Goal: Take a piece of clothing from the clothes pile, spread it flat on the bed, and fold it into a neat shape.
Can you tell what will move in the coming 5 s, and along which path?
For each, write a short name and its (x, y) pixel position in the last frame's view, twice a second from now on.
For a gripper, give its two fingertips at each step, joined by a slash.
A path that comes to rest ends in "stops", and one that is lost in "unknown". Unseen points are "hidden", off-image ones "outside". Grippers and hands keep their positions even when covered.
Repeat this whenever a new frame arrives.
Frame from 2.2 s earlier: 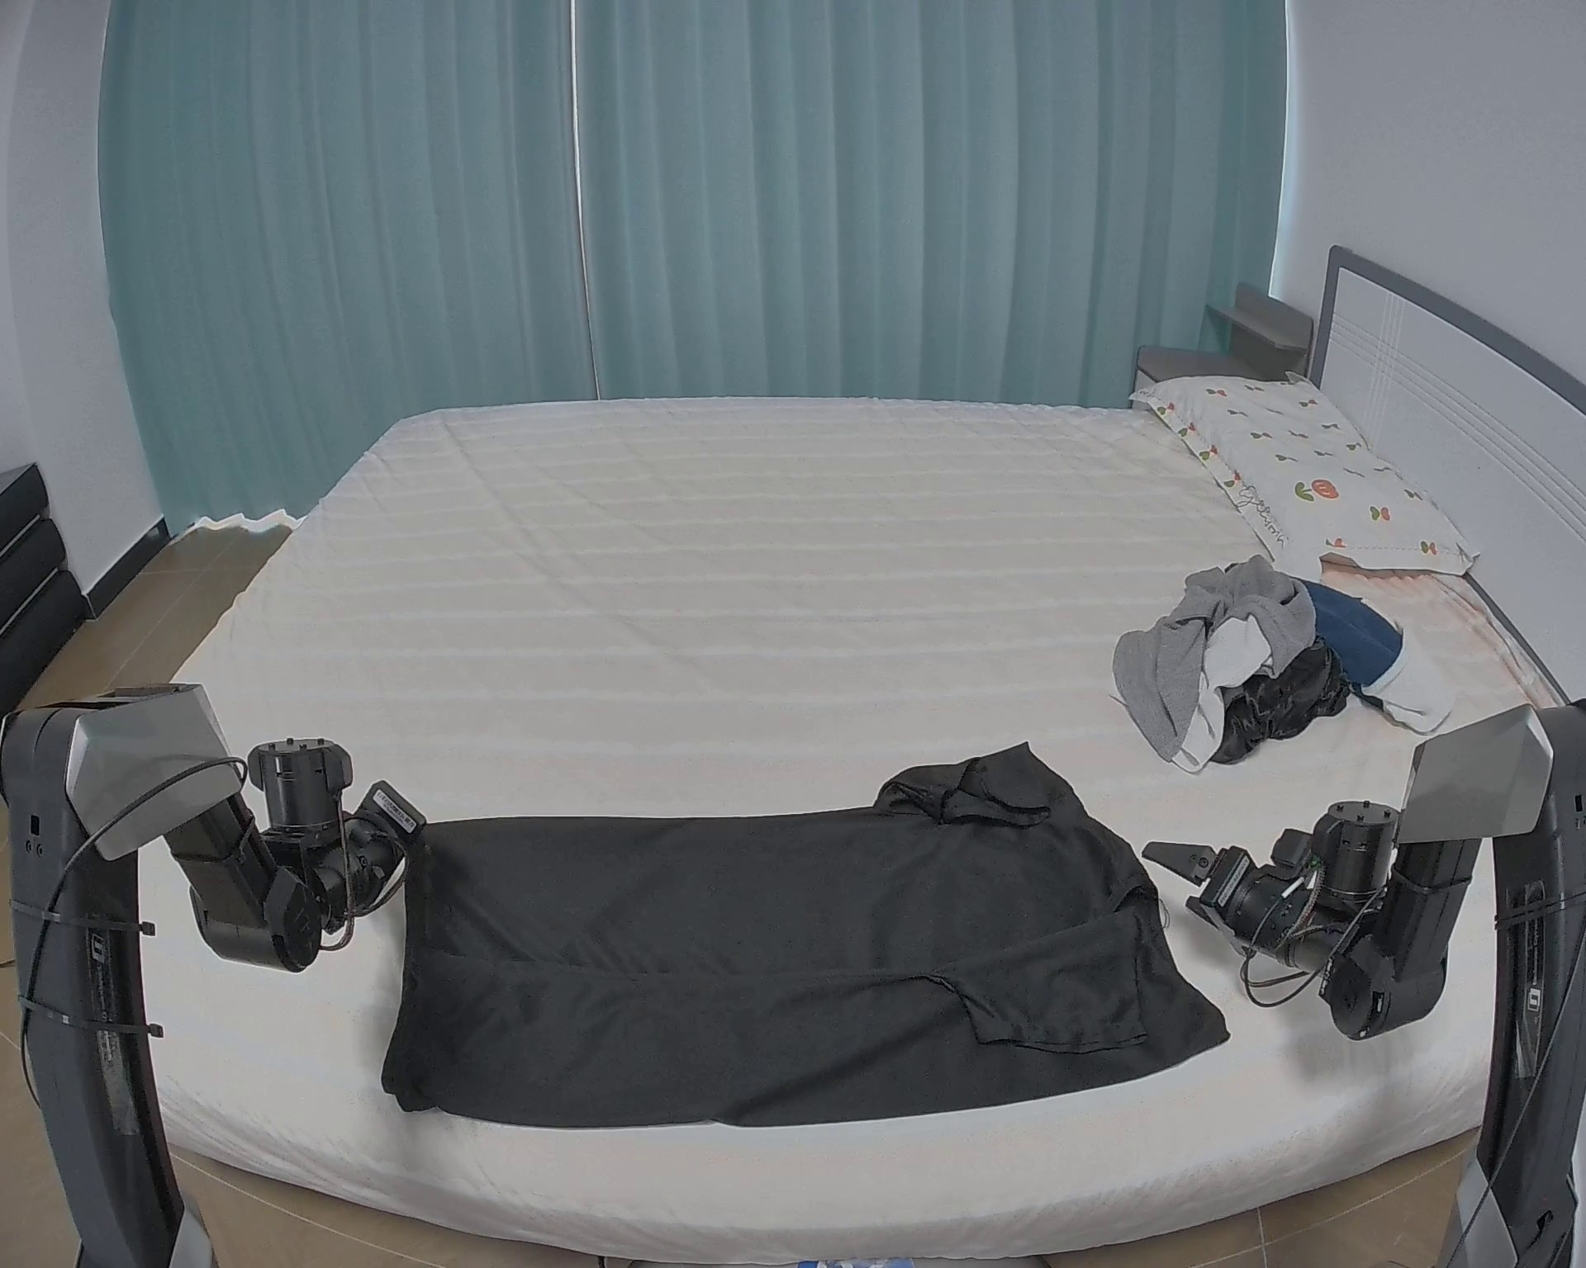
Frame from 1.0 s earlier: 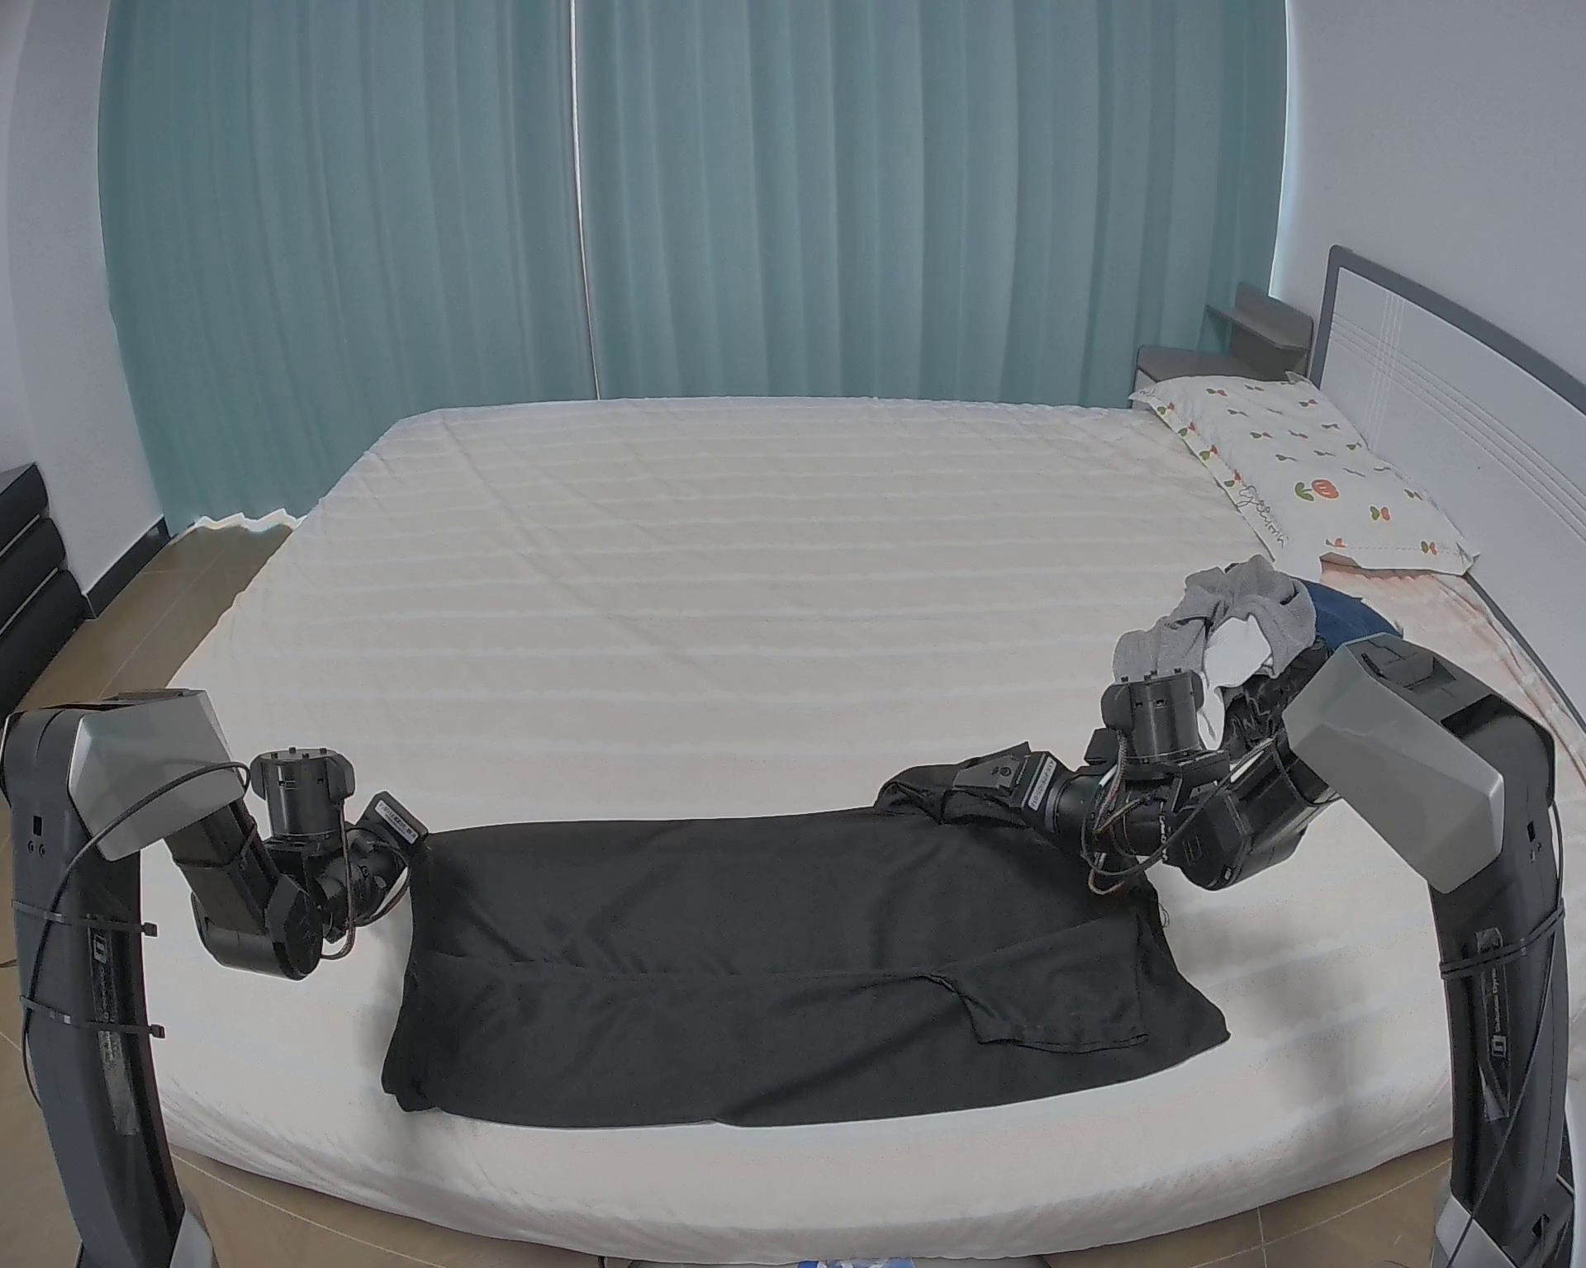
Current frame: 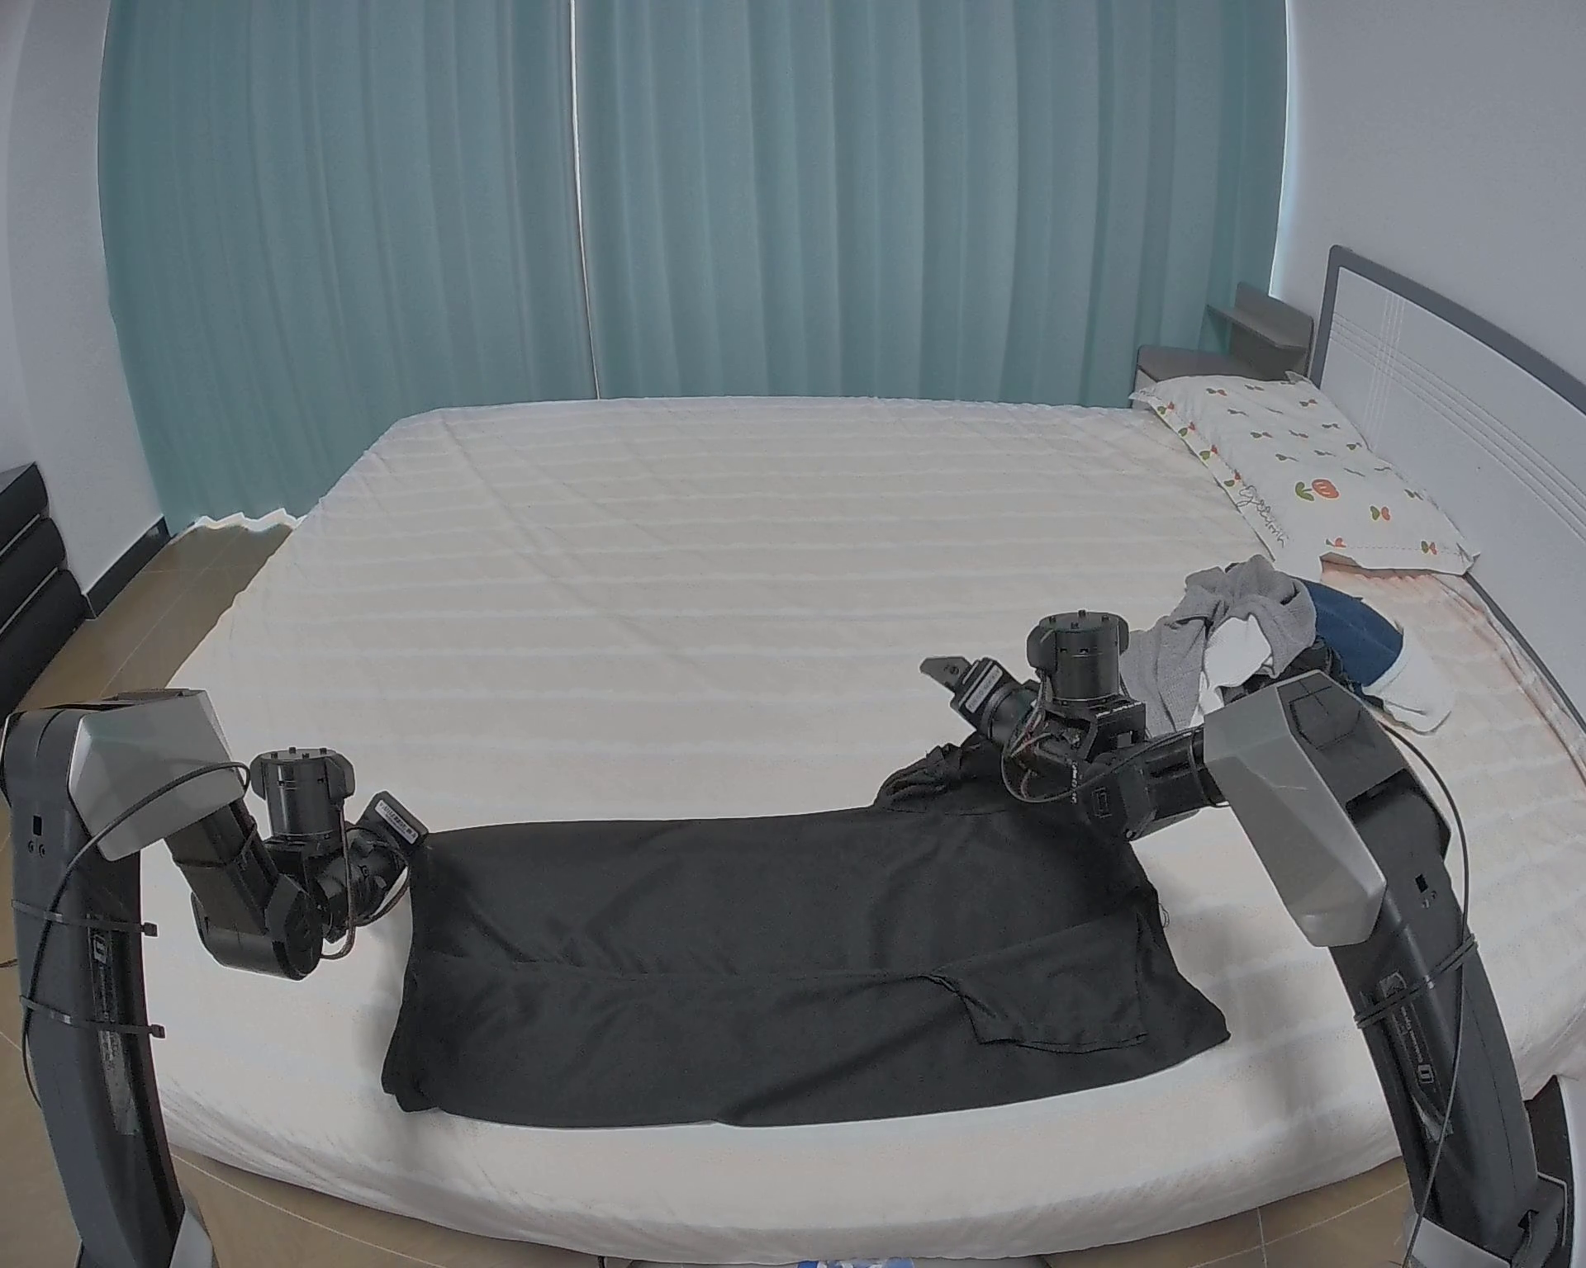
robot's left gripper: (409, 835)/(412, 831) (409, 835)/(412, 831) (409, 835)/(412, 831) (409, 835)/(412, 831) (409, 835)/(412, 831) (409, 834)/(412, 830) (400, 818)/(403, 814) (394, 822)/(397, 818) (385, 830)/(388, 827) (387, 895)/(391, 893) (400, 935)/(404, 933)
robot's right gripper: (935, 643)/(997, 703) (961, 635)/(1026, 686) (1030, 682)/(1091, 728) (1028, 720)/(1090, 763) (1030, 743)/(1087, 782) (1062, 762)/(1065, 765) (1102, 714)/(1105, 717) (1109, 732)/(1112, 735) (1132, 765)/(1134, 767) (1140, 842)/(1143, 844) (1146, 879)/(1149, 880)

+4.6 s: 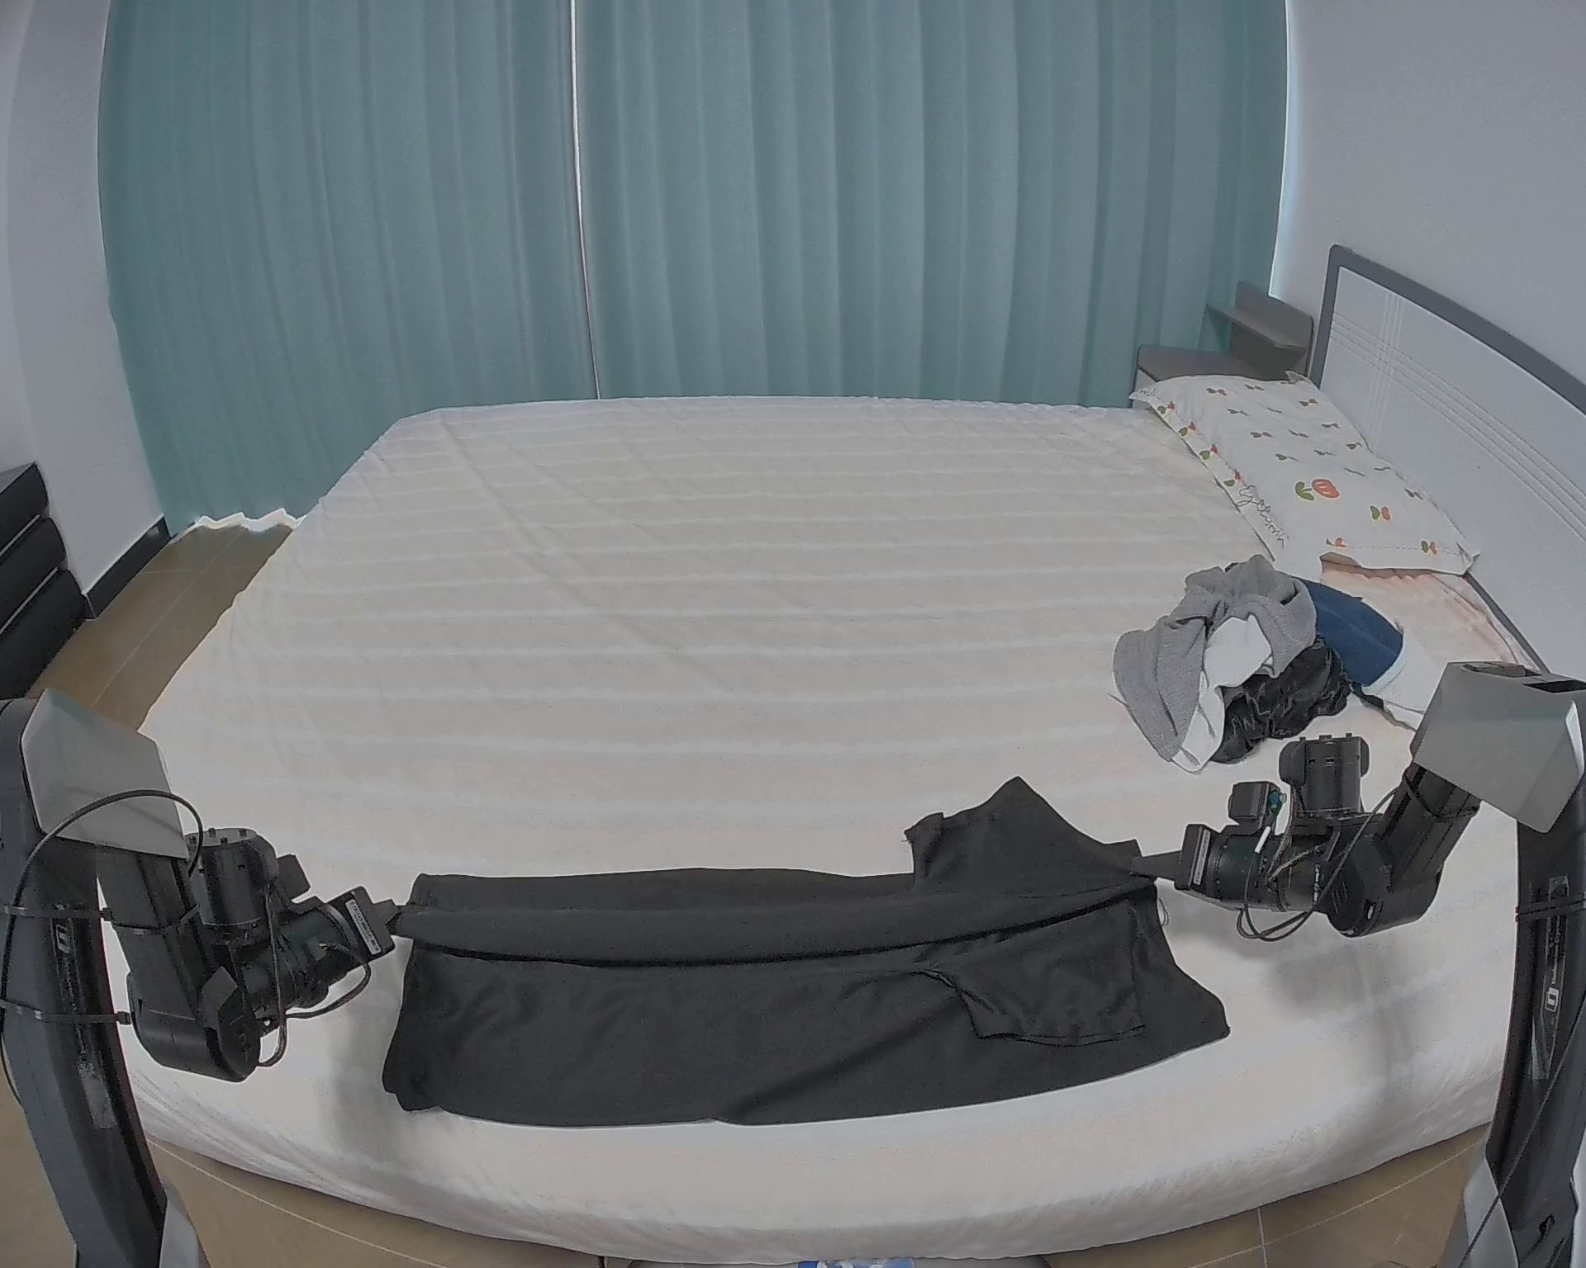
robot's left gripper: (388, 908)/(392, 906) (401, 939)/(406, 937) (361, 944)/(429, 909) (396, 921)/(456, 863) (424, 904)/(477, 858) (433, 885)/(436, 882) (431, 877)/(434, 874) (424, 876)/(428, 873) (404, 851)/(407, 847) (407, 848)/(410, 843) (379, 876)/(425, 801)
robot's right gripper: (1141, 857)/(1144, 859) (1149, 881)/(1152, 882) (1132, 853)/(1185, 886) (1130, 785)/(1171, 841) (1117, 795)/(1159, 849) (1117, 803)/(1161, 857) (1097, 806)/(1143, 858) (1110, 827)/(1122, 841) (1133, 787)/(1136, 790) (1126, 795)/(1135, 806) (1114, 737)/(1156, 793)

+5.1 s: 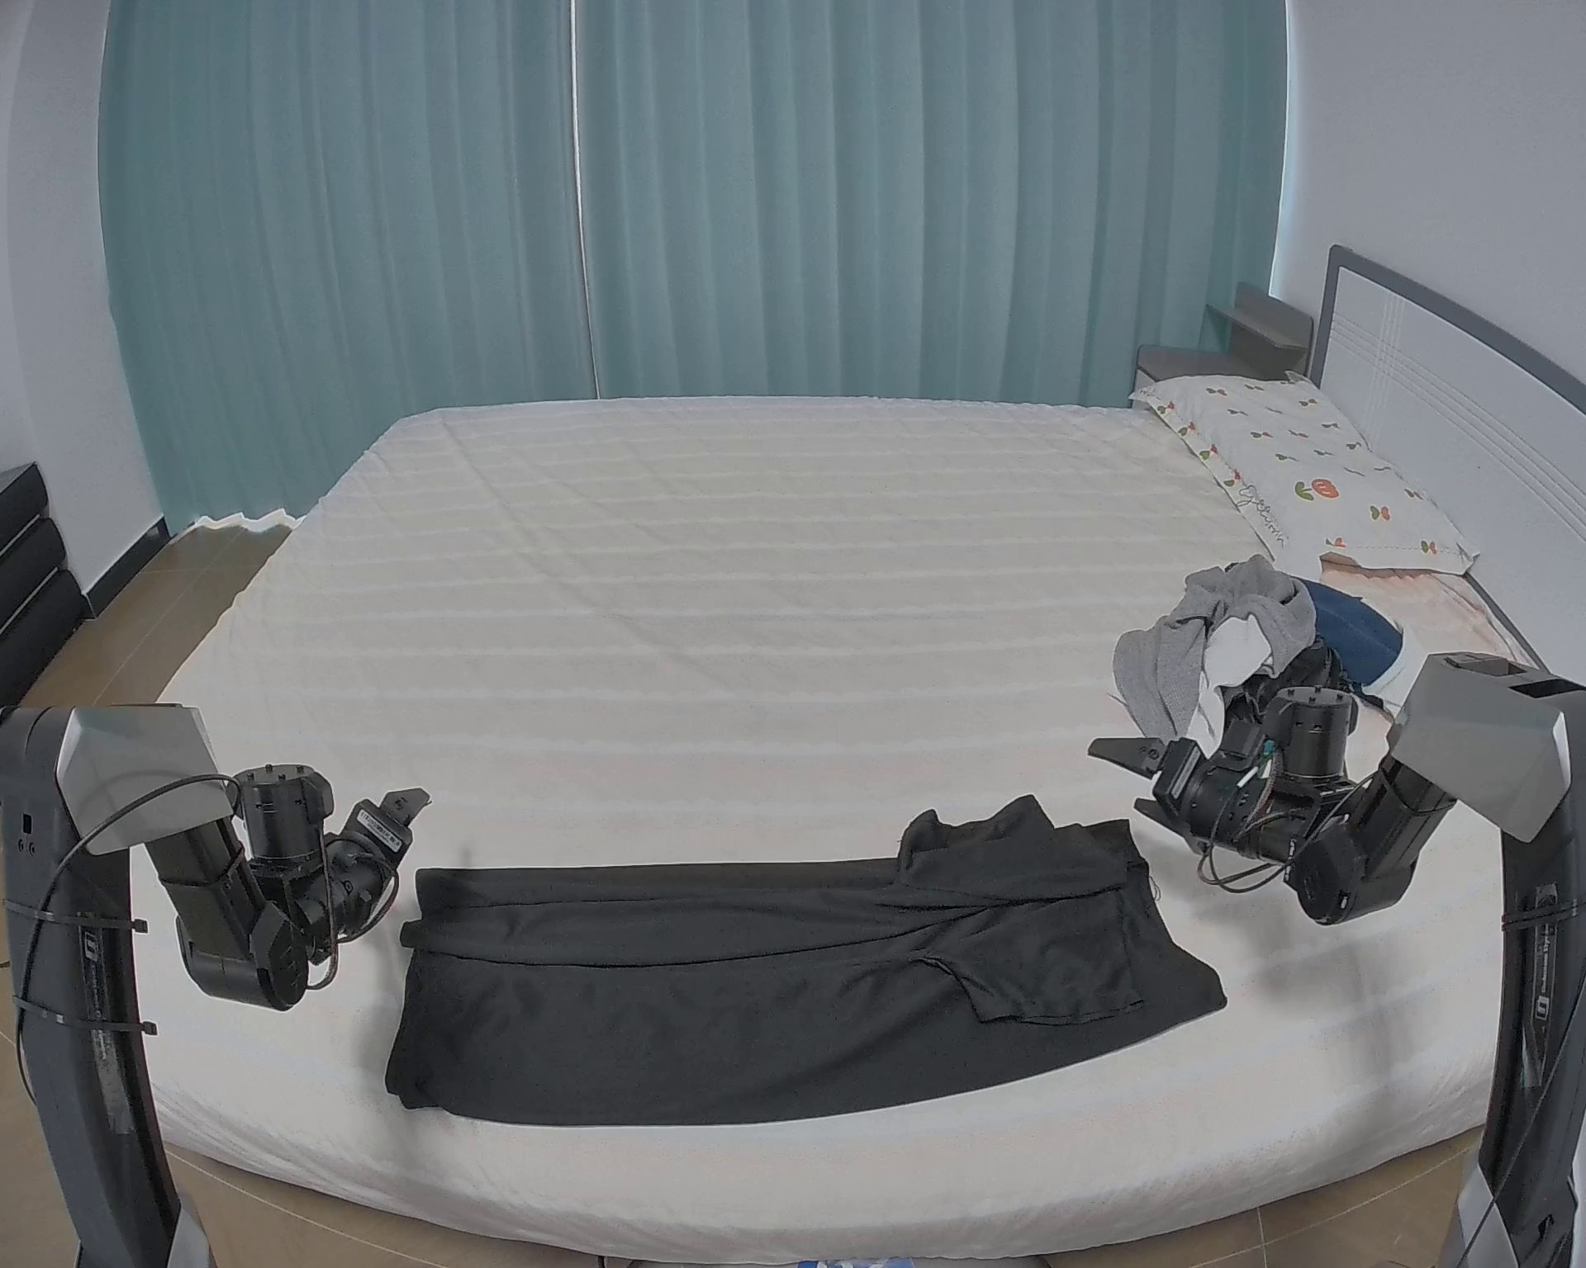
black T-shirt: (796, 973) (796, 973) (796, 975) (796, 981) (796, 981) (796, 981) (796, 953) stops
robot's left gripper: (379, 872)/(422, 795) (380, 866)/(422, 788) (381, 870)/(423, 792) (381, 875)/(423, 798) (378, 884)/(427, 810) (391, 887)/(450, 814) (401, 975)/(454, 892) (401, 1030)/(460, 952) (401, 1059)/(476, 995) (433, 1033)/(443, 1024) (427, 1024)/(431, 1020)
robot's right gripper: (1095, 739)/(1138, 795) (1045, 787)/(1094, 832) (1080, 837)/(1083, 840) (1100, 872)/(1104, 874) (1085, 859)/(1136, 891) (1110, 817)/(1166, 865) (1119, 844)/(1163, 918) (1122, 878)/(1170, 950) (1119, 892)/(1169, 963) (1120, 921)/(1182, 979) (1101, 929)/(1167, 985)

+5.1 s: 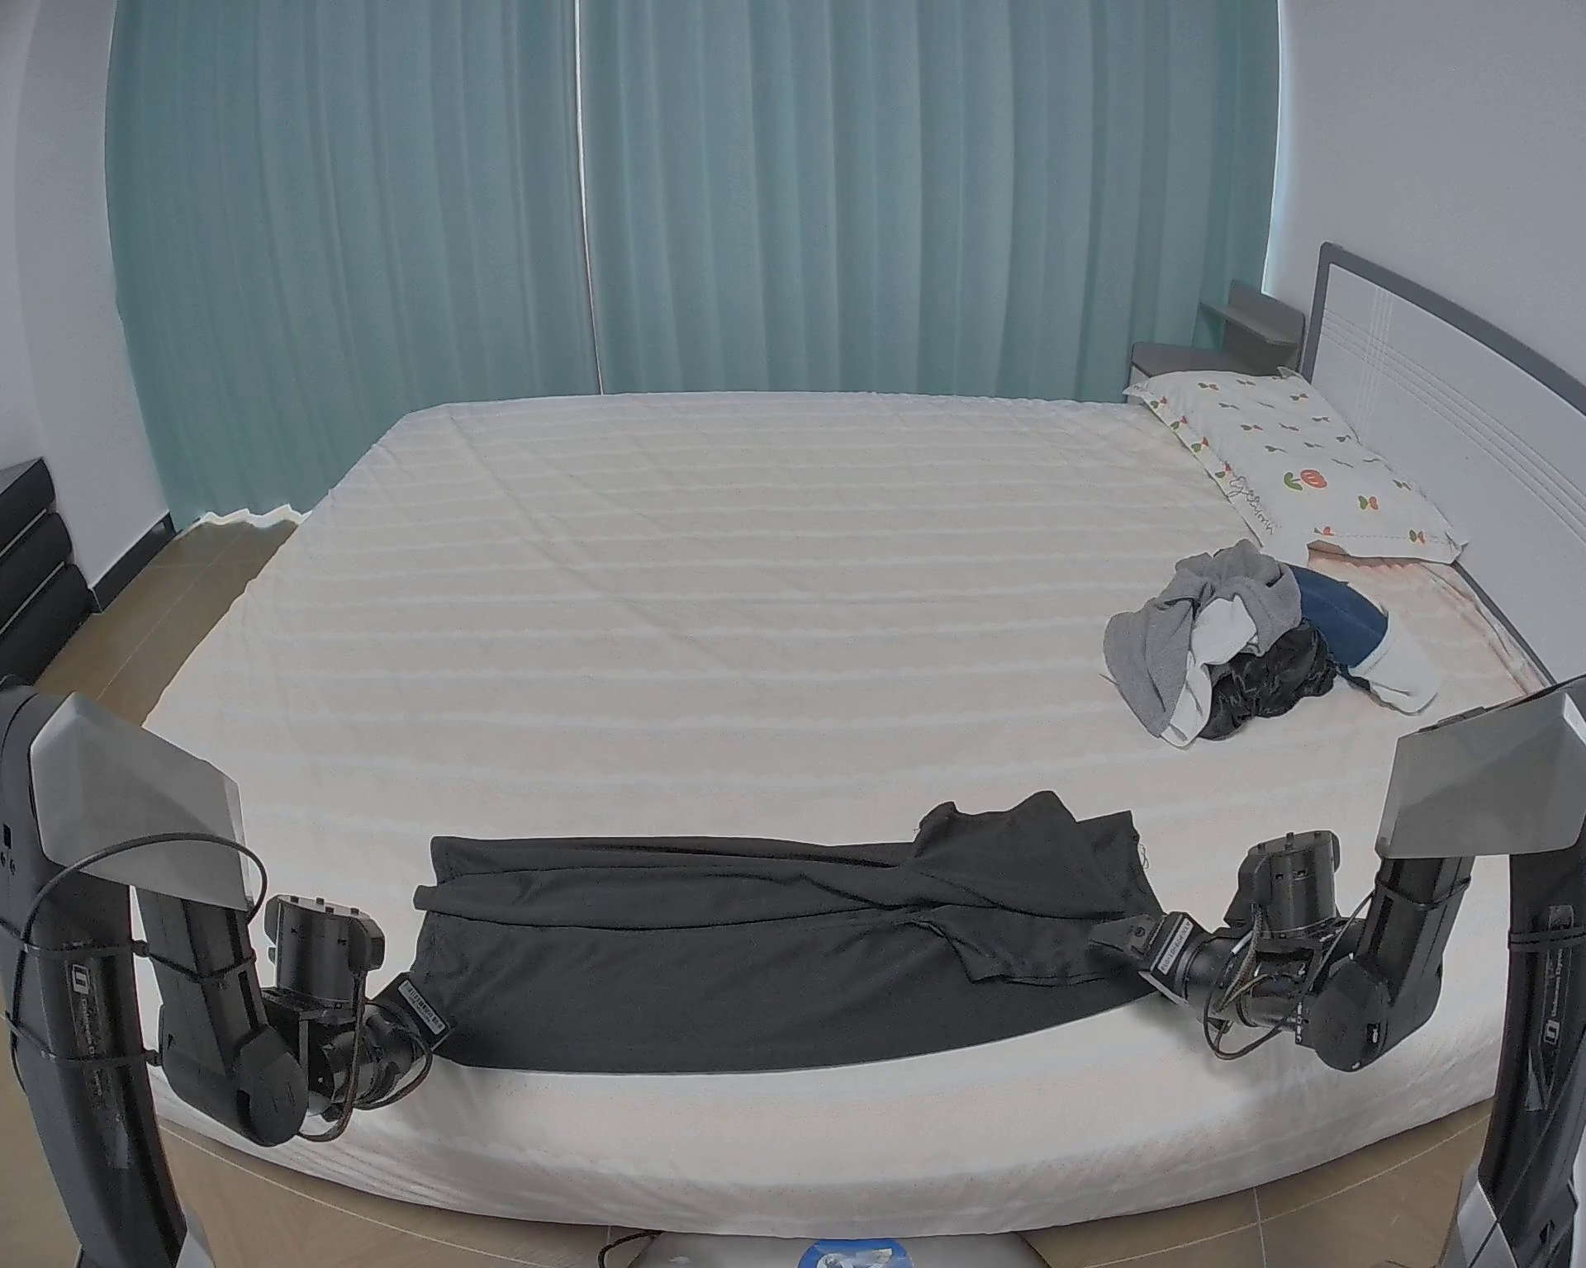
black T-shirt: (793, 941) (790, 939) (793, 956) (793, 972) stops
robot's left gripper: (427, 1023)/(431, 1019) (421, 1021)/(425, 1017) (396, 1029)/(400, 1026) (388, 1055)/(392, 1053) (353, 1071)/(435, 1022) (348, 992)/(405, 916) (407, 971)/(480, 912) (404, 979)/(479, 926) (416, 954)/(420, 951) (401, 936)/(404, 932) (385, 955)/(426, 915)
robot's right gripper: (1097, 922)/(1164, 976) (1128, 963)/(1132, 966) (1138, 1013)/(1143, 1015) (1144, 1036)/(1149, 1038) (1117, 984)/(1204, 1012) (1165, 882)/(1240, 927) (1095, 856)/(1168, 898) (1086, 880)/(1159, 920) stops

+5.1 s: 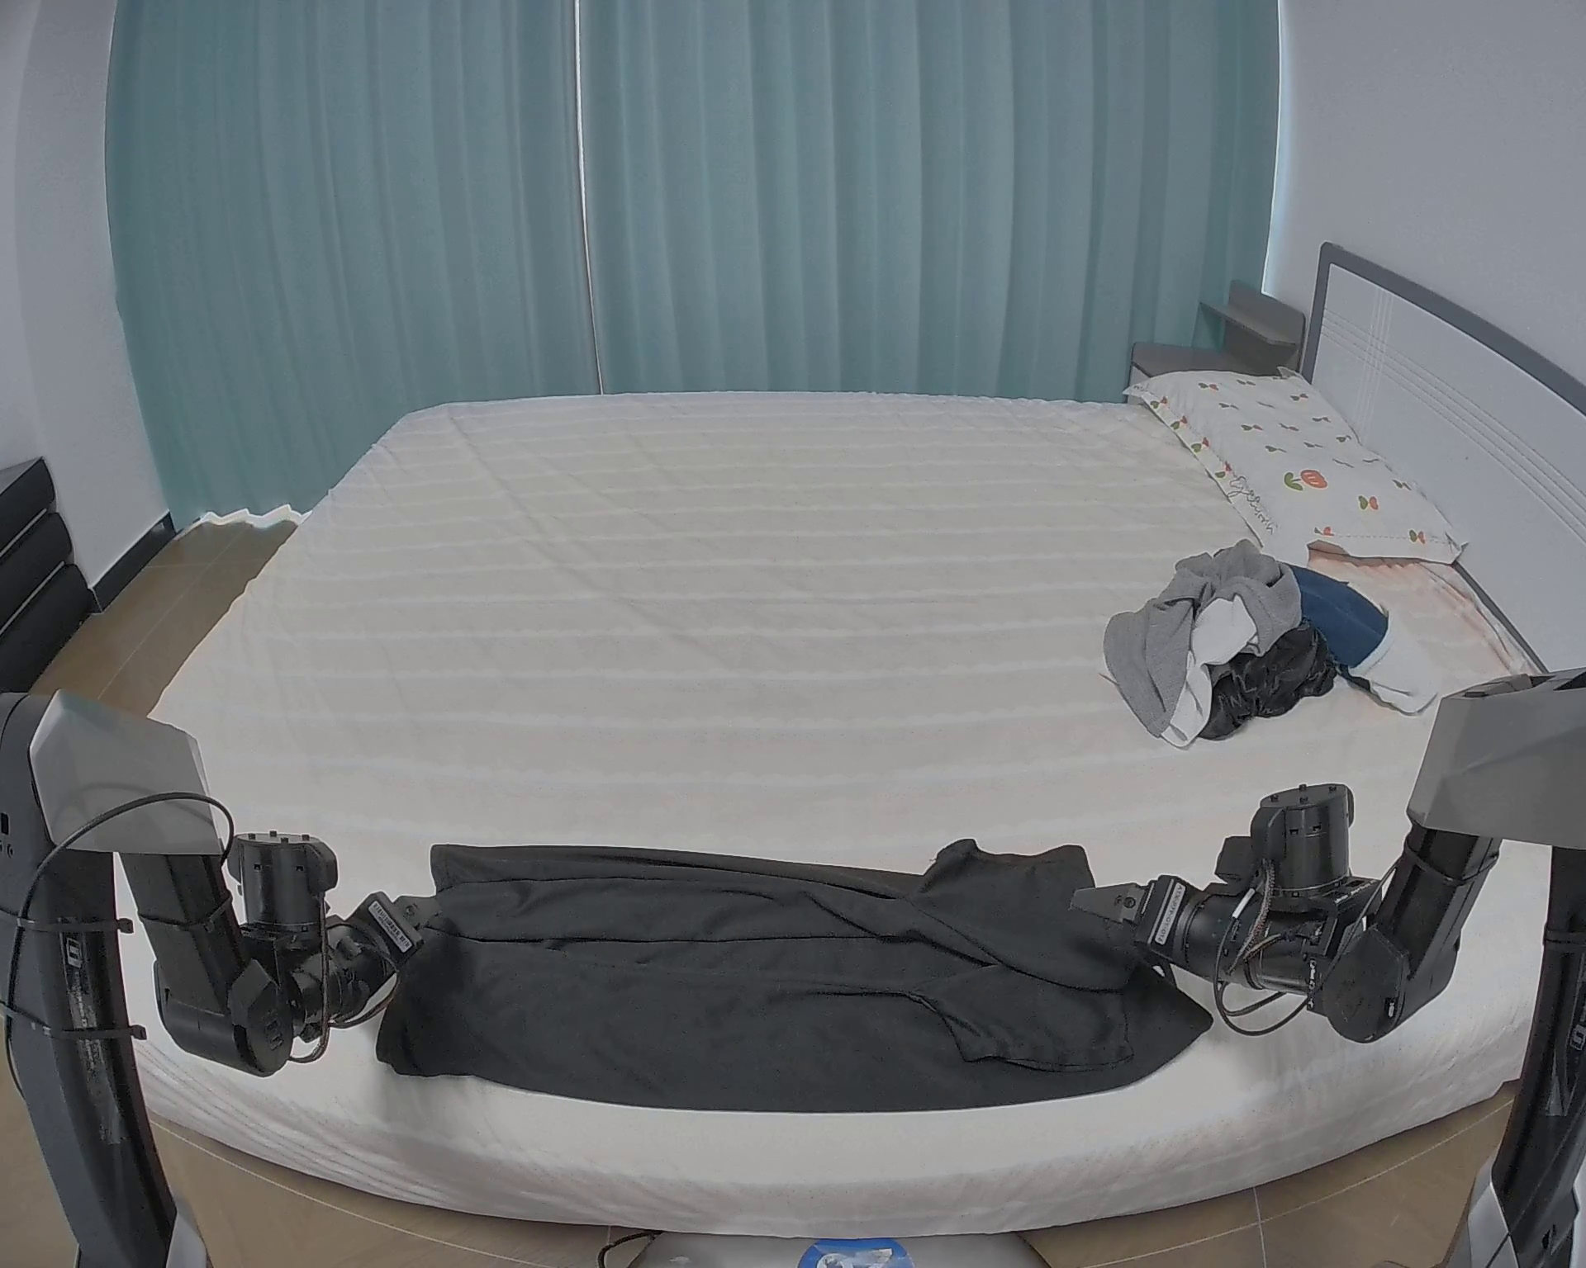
robot's left gripper: (375, 963)/(434, 903) (370, 934)/(418, 854) (372, 925)/(418, 844) (374, 927)/(419, 846) (373, 928)/(419, 847) (380, 917)/(428, 836) (413, 887)/(459, 804) (402, 886)/(461, 815) (424, 871)/(500, 823) (428, 878)/(504, 835) (457, 872)/(466, 867)
robot's right gripper: (1079, 888)/(1153, 928) (1050, 884)/(1123, 928) (1043, 888)/(1087, 914) (1096, 916)/(1099, 918) (1127, 926)/(1130, 928) (1133, 958)/(1136, 960) (1132, 972)/(1135, 973) (1121, 981)/(1124, 983) (1115, 990)/(1118, 992) stops

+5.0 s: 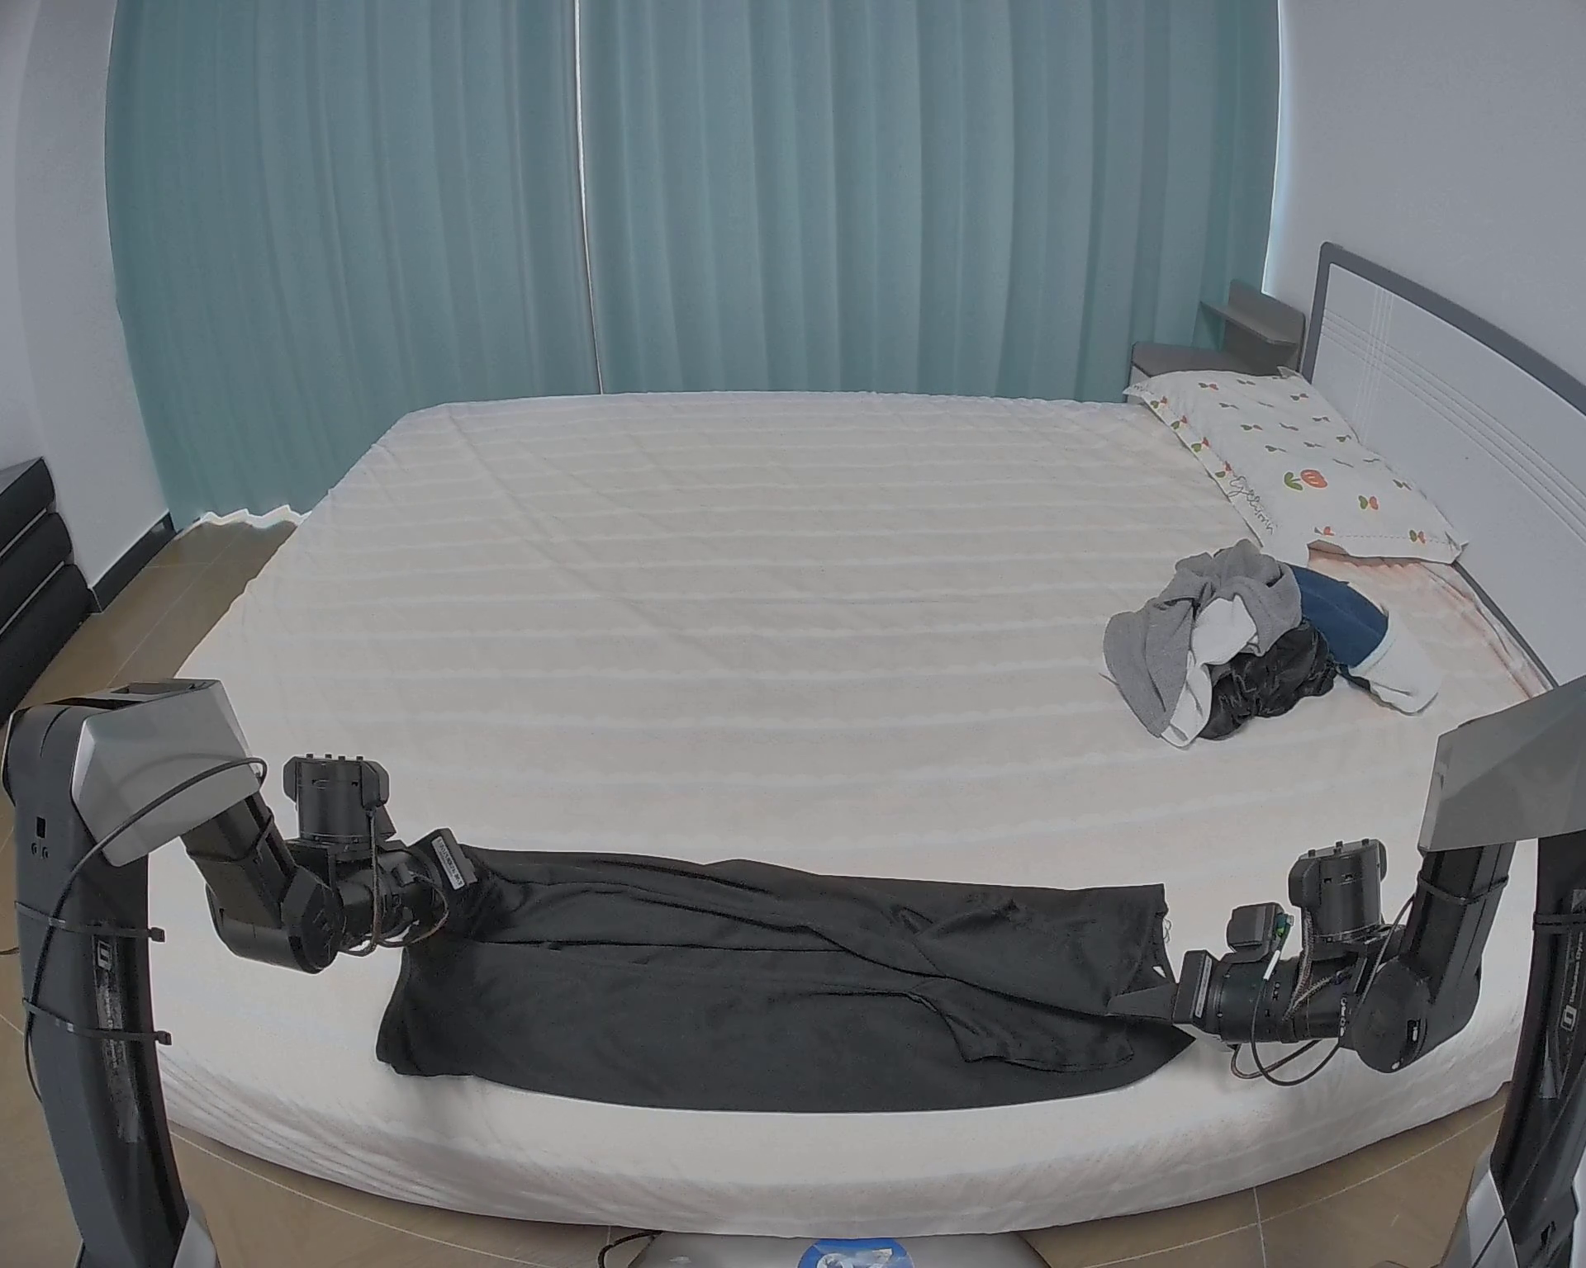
black T-shirt: (788, 983) (786, 981) (784, 970) (788, 941) (790, 924) (790, 921) (790, 926) (787, 959) (786, 979) stops
robot's left gripper: (457, 872)/(466, 867) (444, 850)/(448, 846) (426, 797)/(429, 793) (417, 767)/(420, 763) (410, 754)/(412, 749) (412, 757)/(414, 753) (413, 767)/(415, 763) (417, 808)/(420, 805) (412, 864)/(415, 862) (418, 918)/(421, 917) (384, 930)/(448, 906)
robot's right gripper: (1113, 994)/(1116, 996) (1116, 955)/(1119, 957) (1131, 817)/(1133, 820) (1127, 736)/(1130, 739) (1116, 697)/(1118, 699) (1113, 693)/(1116, 696) (1124, 708)/(1127, 711) (1141, 793)/(1144, 796) (1152, 919)/(1155, 920) (1149, 971)/(1152, 972) (1136, 945)/(1192, 961)

